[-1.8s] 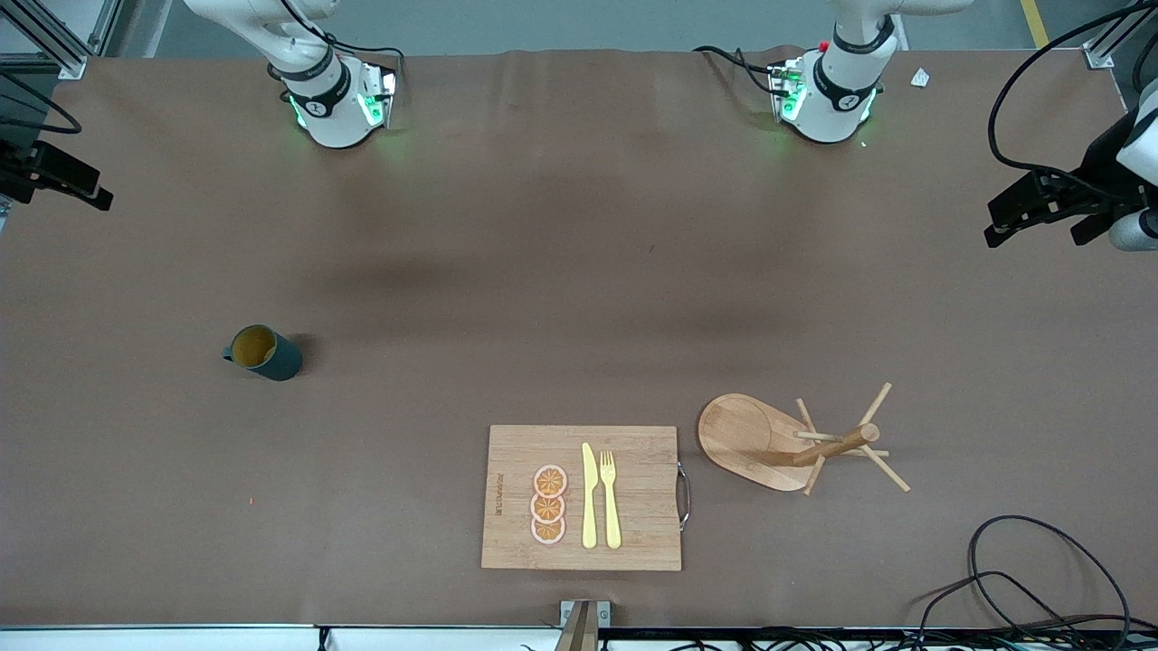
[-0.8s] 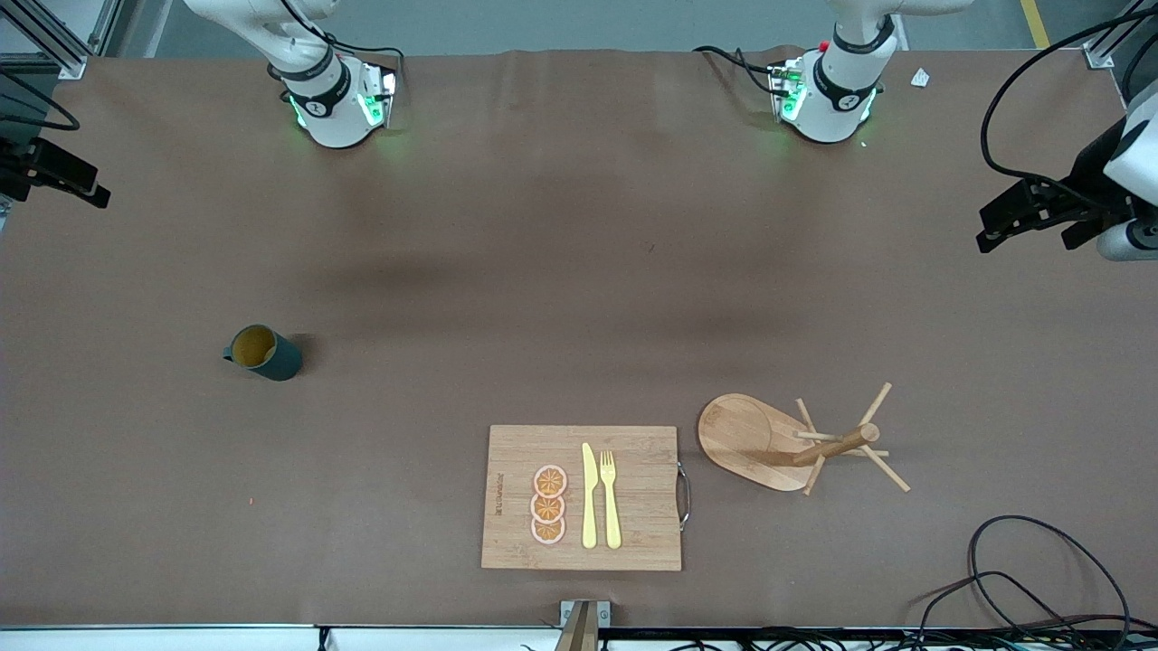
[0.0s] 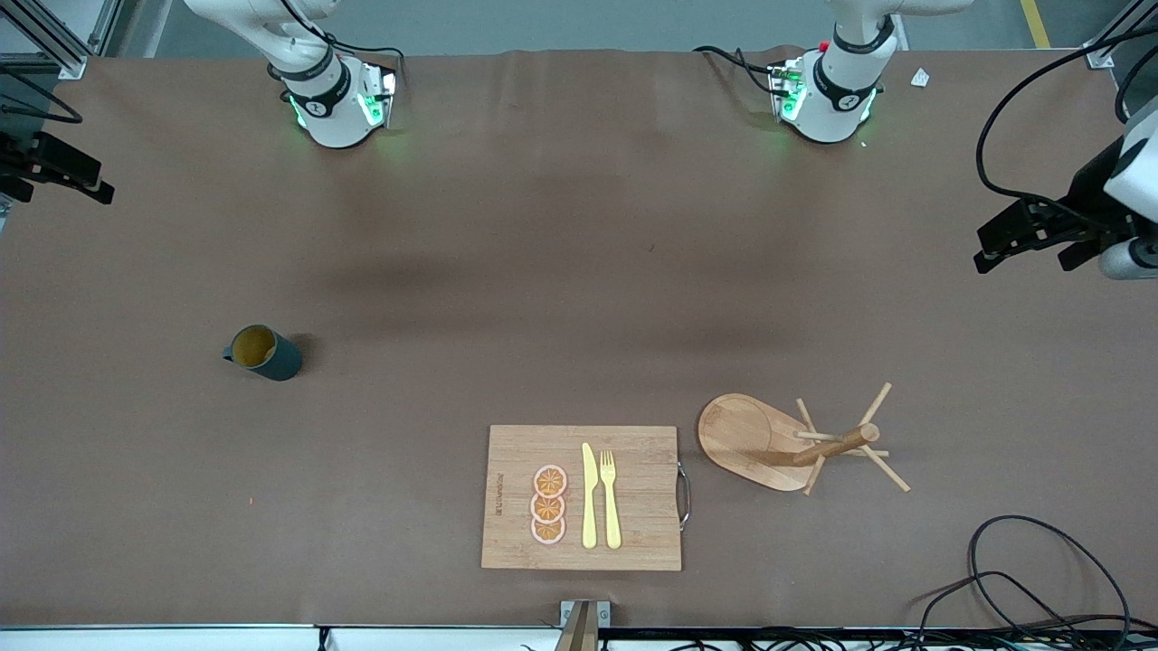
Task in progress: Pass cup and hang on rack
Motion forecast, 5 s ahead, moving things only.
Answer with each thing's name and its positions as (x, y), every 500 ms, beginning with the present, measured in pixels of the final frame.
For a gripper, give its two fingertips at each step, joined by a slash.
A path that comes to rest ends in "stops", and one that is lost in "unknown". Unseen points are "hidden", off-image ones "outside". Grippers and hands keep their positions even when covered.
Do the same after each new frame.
dark teal mug: (264, 353) (264, 353) (264, 353) (264, 353) (264, 353) (264, 353) (264, 353) (264, 353) (264, 353) (270, 350) (294, 343)
robot's left gripper: (981, 267)/(1058, 264) (985, 265)/(1065, 264) (985, 271)/(1064, 270) (1018, 273)/(1098, 273) (1012, 274)/(1092, 275) (985, 271)/(1066, 275) stops
robot's right gripper: (33, 195)/(108, 197) (32, 195)/(107, 196) (32, 195)/(107, 196) (33, 195)/(107, 197) (25, 193)/(101, 195) (43, 230)/(116, 233) (108, 330)/(172, 325) (181, 361)/(233, 341) (203, 369)/(247, 344) (234, 365)/(256, 351) (259, 354)/(260, 353)

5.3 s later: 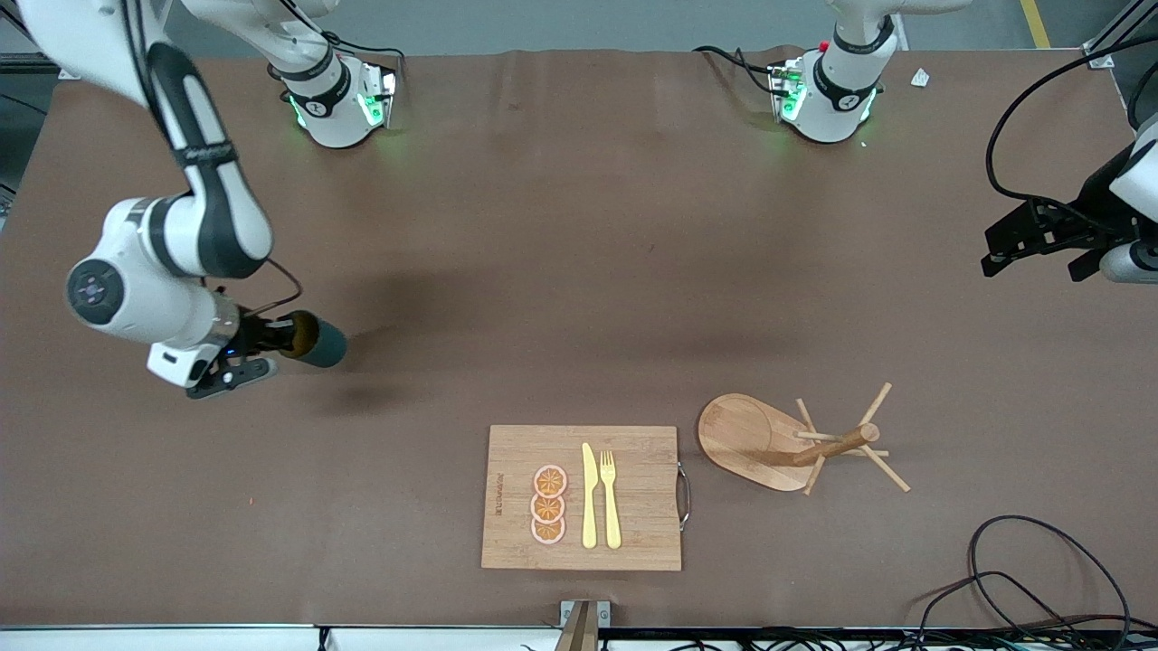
dark teal mug: (313, 338) (444, 311) (520, 298) (562, 296) (590, 298) stops
robot's left gripper: (988, 271)/(1068, 275) (988, 271)/(1069, 275) (989, 271)/(1069, 275) (988, 271)/(1069, 275) (989, 271)/(1069, 275) (989, 271)/(1070, 275) (981, 268)/(1061, 272) (948, 259)/(1024, 262) (854, 257)/(918, 231) (688, 244)/(744, 208) (586, 250)/(628, 214)
robot's right gripper: (288, 345)/(290, 344) (434, 307)/(436, 307) (511, 289)/(513, 290) (546, 287)/(548, 287) (569, 290)/(571, 291) (559, 290)/(582, 297) (506, 280)/(558, 290) (337, 305)/(396, 313) (182, 302)/(247, 306) (69, 291)/(138, 295) (60, 288)/(132, 294)

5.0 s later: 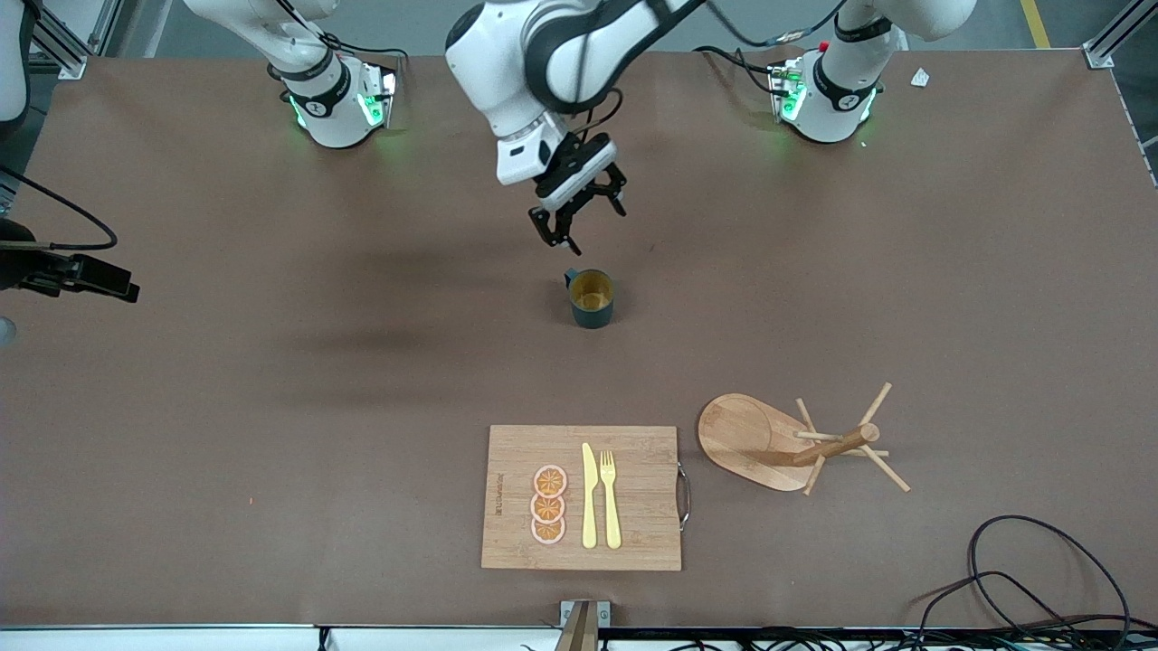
dark teal mug: (590, 298) (590, 298) (590, 298) (590, 298) (590, 298) (593, 302) (598, 308) (624, 323) (653, 345) (696, 365) (752, 378)
robot's left gripper: (581, 251)/(622, 216) (551, 267)/(587, 236) (551, 279)/(586, 250) (560, 297)/(593, 269) (565, 299)/(591, 276) (576, 294)/(583, 288) (570, 299)/(577, 291) (587, 302)/(595, 292) (615, 320)/(622, 309) (680, 354)/(685, 342) (755, 355)/(759, 344)
robot's right gripper: (61, 289)/(132, 294) (64, 294)/(135, 299) (78, 286)/(149, 290) (76, 283)/(146, 288) (73, 256)/(143, 261) (47, 225)/(120, 230) (36, 201)/(110, 207) (31, 197)/(106, 202) stops

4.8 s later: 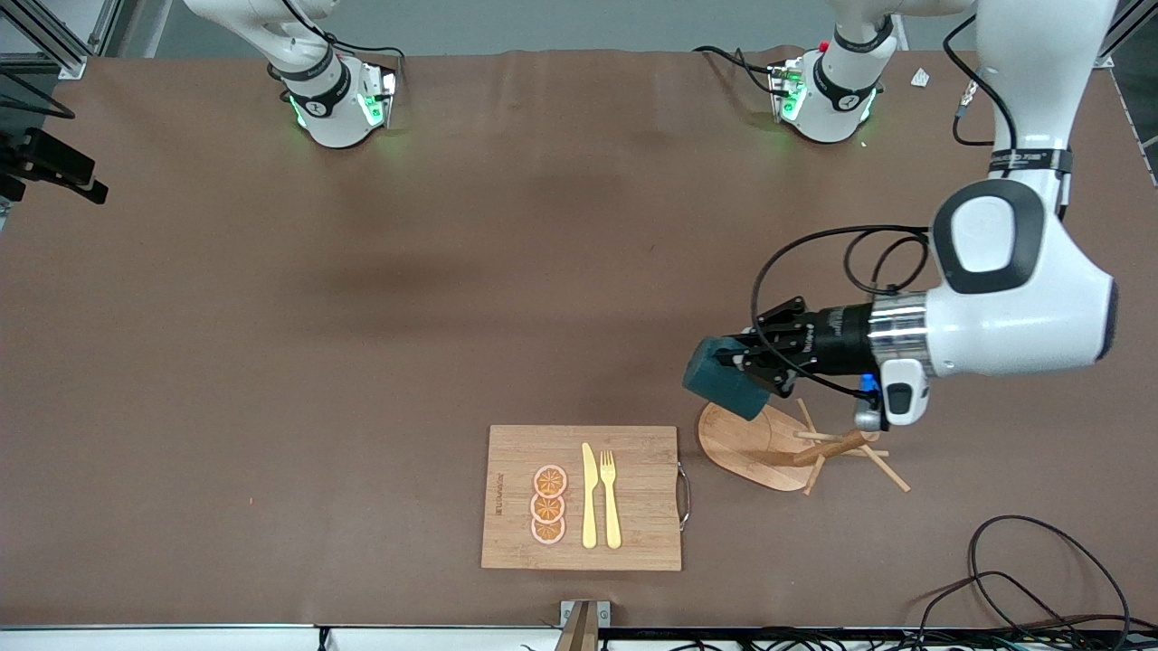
dark teal mug: (729, 376) (780, 381) (767, 388) (777, 399) (794, 409) (810, 419) (797, 437) stops
robot's left gripper: (719, 358)/(723, 346) (786, 358)/(789, 347) (767, 365)/(770, 354) (780, 377)/(782, 368) (810, 388)/(811, 379) (816, 392)/(817, 383) (832, 408)/(833, 374) (881, 386)/(896, 349) (922, 307)/(972, 283) (972, 251)/(1041, 235) (1002, 221)/(1083, 212)

